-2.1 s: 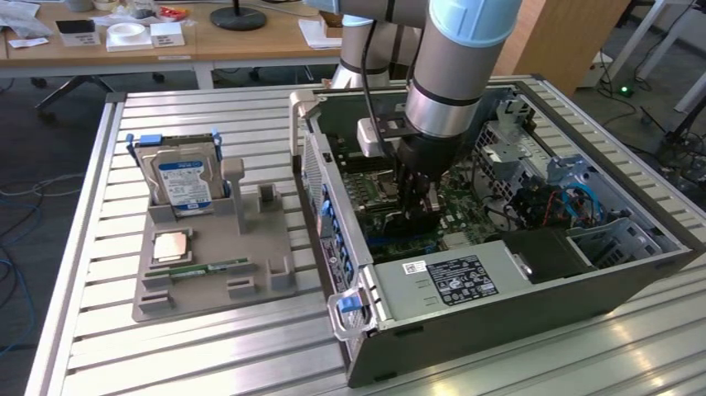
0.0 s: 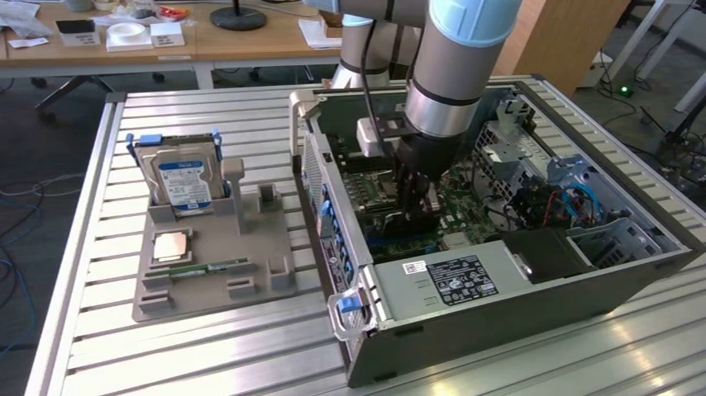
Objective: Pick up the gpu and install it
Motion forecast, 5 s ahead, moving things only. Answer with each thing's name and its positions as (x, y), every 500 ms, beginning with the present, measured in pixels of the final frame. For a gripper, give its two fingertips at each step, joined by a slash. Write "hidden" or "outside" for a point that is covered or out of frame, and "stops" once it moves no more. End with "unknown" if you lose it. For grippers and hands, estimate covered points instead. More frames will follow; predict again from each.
gripper: (400, 213)/(406, 226) (402, 207)/(407, 220) (405, 198)/(410, 211) (408, 189)/(413, 202) (410, 180)/(416, 192) (413, 172)/(419, 184) stops

